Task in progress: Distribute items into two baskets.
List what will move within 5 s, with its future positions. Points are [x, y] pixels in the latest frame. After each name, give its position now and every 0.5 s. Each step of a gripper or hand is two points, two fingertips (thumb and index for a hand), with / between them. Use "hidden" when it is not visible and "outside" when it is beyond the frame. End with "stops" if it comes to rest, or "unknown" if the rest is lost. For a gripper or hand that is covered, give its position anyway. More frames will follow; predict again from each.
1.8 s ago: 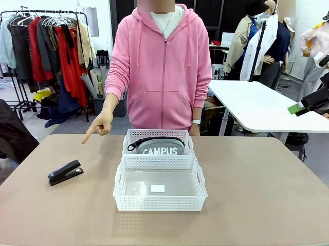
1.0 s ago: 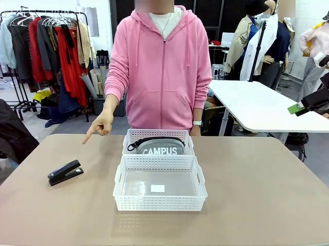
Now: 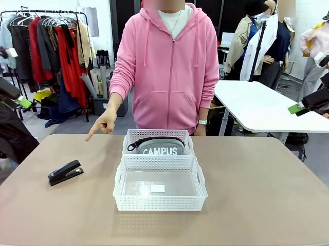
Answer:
hand on the left: [106, 133]/[86, 140] [107, 133]/[88, 141] [107, 133]/[89, 141] [107, 134]/[88, 142] [106, 135]/[87, 143] [106, 136]/[88, 144] [107, 136]/[90, 143] [107, 135]/[90, 143] [107, 135]/[90, 143] [120, 133]/[109, 141] [133, 131]/[128, 139]
robot's left gripper: [26, 106]/[15, 106] [45, 123]/[35, 120] [50, 138]/[41, 133] [56, 147]/[50, 140] [61, 154]/[56, 146] [62, 163]/[58, 154] [63, 170]/[58, 162] [64, 176]/[60, 167] [66, 177]/[62, 168] [67, 178]/[64, 173] [67, 176]/[65, 173]

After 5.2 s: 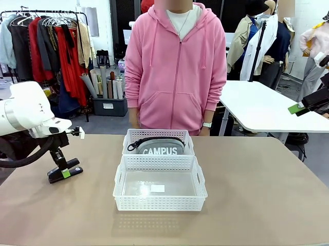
black stapler: [64, 171] [62, 154] [60, 138] [58, 121] [57, 121] [57, 122] [57, 122] [57, 122] [58, 123] [68, 130] [86, 140]
hand on the left: [138, 130]/[136, 138] [139, 131]/[136, 138] [139, 131]/[137, 139] [140, 132]/[137, 139] [151, 125]/[148, 134] [163, 119]/[159, 129] [169, 122]/[162, 135] [167, 129]/[160, 143] [166, 129]/[159, 143] [166, 130]/[160, 144] [168, 131]/[161, 145]
hand on the right: [198, 142]/[200, 151] [199, 142]/[201, 151] [199, 142]/[201, 150] [199, 142]/[202, 150] [198, 141]/[201, 150] [197, 141]/[200, 149] [195, 140]/[197, 148] [192, 138]/[194, 146] [191, 139]/[194, 147] [192, 140]/[194, 148] [195, 141]/[197, 149]
robot's left gripper: [67, 176]/[65, 173] [66, 162]/[65, 158] [58, 141]/[57, 136] [59, 128]/[59, 123] [59, 129]/[58, 124] [59, 129]/[58, 124] [59, 129]/[58, 124] [59, 129]/[58, 124] [59, 129]/[59, 124] [68, 136]/[69, 131] [90, 150]/[91, 145]

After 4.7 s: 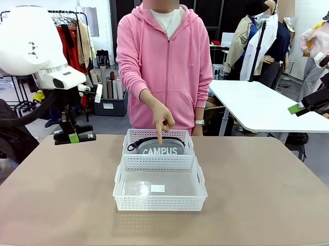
black stapler: [74, 135] [94, 143] [115, 152] [134, 162] [145, 165] [153, 172] [154, 178] [156, 184] [157, 183] [157, 185] [157, 187]
hand on the left: [167, 130]/[160, 145] [168, 132]/[162, 146] [170, 133]/[163, 147] [170, 135]/[162, 150] [170, 135]/[163, 150] [169, 133]/[163, 148] [167, 126]/[163, 136] [128, 115]/[124, 123] [139, 132]/[137, 139] [141, 132]/[138, 139] [143, 132]/[140, 139]
hand on the right: [192, 140]/[195, 149] [196, 142]/[198, 150] [200, 143]/[202, 151] [200, 143]/[203, 151] [200, 142]/[202, 150] [199, 142]/[201, 150] [197, 142]/[199, 150] [198, 142]/[200, 151] stops
robot's left gripper: [76, 142]/[77, 136] [99, 155]/[100, 149] [117, 159]/[119, 154] [134, 168]/[136, 162] [146, 171]/[147, 165] [155, 177]/[156, 171] [155, 184]/[156, 179] [157, 190]/[158, 184] [158, 189]/[159, 184] [157, 190]/[159, 178] [158, 184]/[161, 170]

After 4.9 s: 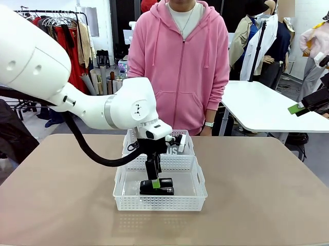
robot's left gripper: [157, 187]/[160, 173] [158, 177]/[161, 163] [159, 178]/[161, 163] [159, 178]/[161, 163] [159, 178]/[161, 163] [153, 158]/[153, 143] [107, 119]/[106, 103] [48, 114]/[40, 97] [30, 111]/[19, 94] [29, 111]/[19, 94] outside

